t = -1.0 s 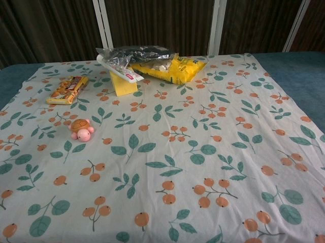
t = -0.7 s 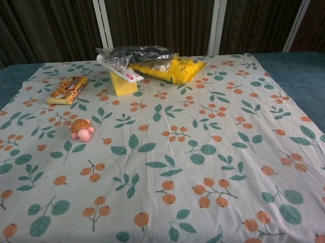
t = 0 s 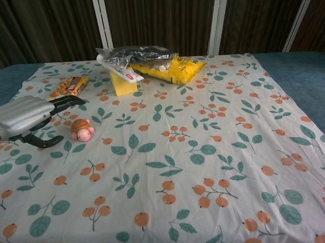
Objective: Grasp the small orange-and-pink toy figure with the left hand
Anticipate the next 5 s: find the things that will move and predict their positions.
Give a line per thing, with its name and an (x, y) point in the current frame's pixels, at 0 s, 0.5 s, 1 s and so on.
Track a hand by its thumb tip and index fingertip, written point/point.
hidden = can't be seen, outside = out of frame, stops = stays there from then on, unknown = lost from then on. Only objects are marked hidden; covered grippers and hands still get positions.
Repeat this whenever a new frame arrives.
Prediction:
orange-and-pink toy turtle: (82, 130) (82, 131) (81, 134) (83, 133) (89, 133) (91, 133) (88, 134) (82, 140) (82, 137) (81, 141) (82, 142)
left robot hand: (62, 137)/(84, 103) (66, 141)/(86, 117) (70, 139)/(83, 125) (72, 135)/(84, 120) (72, 139)/(92, 109) (81, 146)/(104, 113) (76, 148)/(97, 124) (74, 146)/(81, 131) (75, 143)/(77, 128) (74, 147)/(77, 131) (37, 137)/(26, 125)

